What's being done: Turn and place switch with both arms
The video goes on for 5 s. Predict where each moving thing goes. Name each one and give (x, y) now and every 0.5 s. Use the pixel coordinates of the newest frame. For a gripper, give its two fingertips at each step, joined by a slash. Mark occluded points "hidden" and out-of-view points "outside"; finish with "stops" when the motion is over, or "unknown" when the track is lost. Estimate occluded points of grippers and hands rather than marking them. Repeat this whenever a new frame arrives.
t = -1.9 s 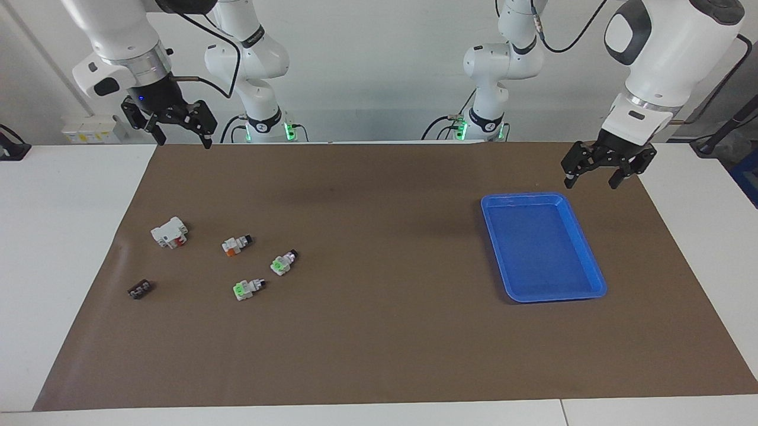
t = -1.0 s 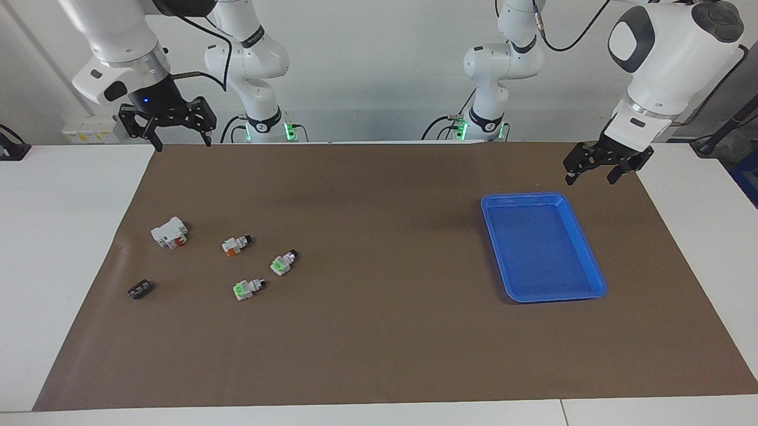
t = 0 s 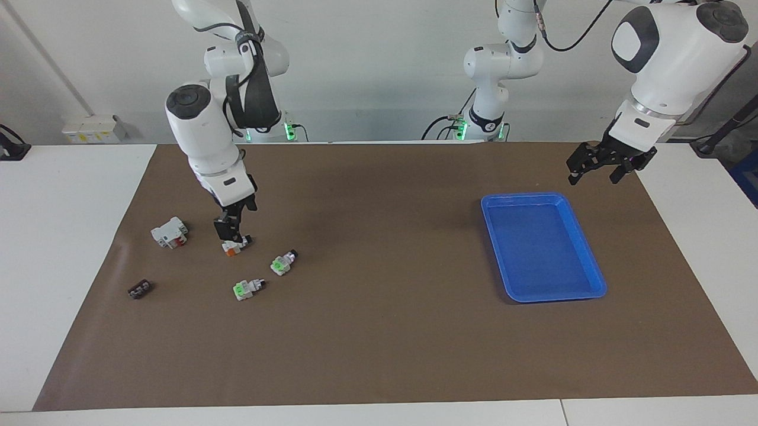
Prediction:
green and white rotary switch with black knob: (283, 263) (283, 263) (283, 263) (283, 263) (282, 261) (290, 252) (352, 231) (411, 200) (437, 182) stops
robot's left gripper: (574, 182)/(613, 180) (573, 182)/(612, 180) (570, 182)/(609, 181) (568, 181)/(606, 180) (568, 183)/(606, 181) (567, 182)/(604, 181) (557, 181)/(595, 181) (513, 174)/(539, 175) (487, 168)/(499, 166) (475, 164)/(481, 162) (461, 173)/(467, 171)
robot's right gripper: (239, 241)/(252, 212) (266, 267)/(262, 240) (288, 271)/(277, 247) (288, 271)/(276, 248) (285, 269)/(277, 254) (284, 264)/(279, 253) (345, 248)/(341, 238) (418, 206)/(415, 196) (441, 189)/(438, 180) stops

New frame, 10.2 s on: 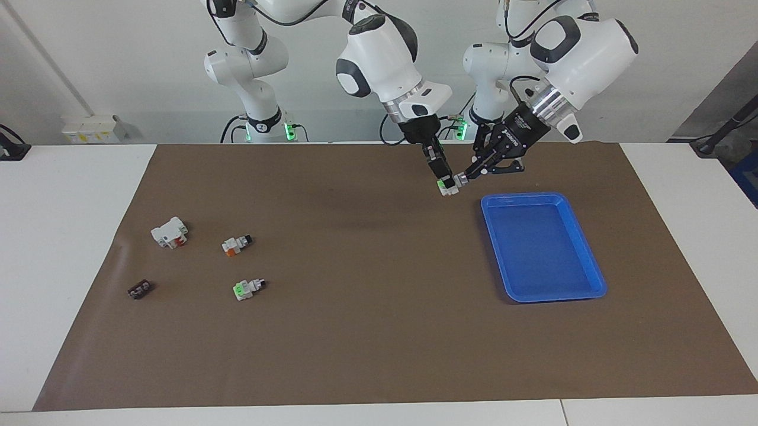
green and white rotary switch with black knob: (452, 183) (474, 199) (487, 201) (499, 200) (513, 198) (532, 203) (550, 212) (567, 218) (561, 223) stops
robot's left gripper: (473, 178)/(470, 174) (491, 191)/(488, 187) (502, 195)/(500, 192) (511, 193)/(511, 190) (520, 191)/(523, 190) (537, 196)/(540, 195) (556, 206)/(560, 206) (574, 212)/(577, 212) (567, 212)/(578, 213) (563, 204)/(586, 206) (541, 192)/(566, 195)
robot's right gripper: (451, 186)/(448, 177) (429, 186)/(429, 166) (334, 232)/(351, 205) (249, 251)/(285, 227) (190, 202)/(238, 194) (130, 141)/(176, 140) (142, 155)/(186, 155) (152, 153)/(196, 153) stops

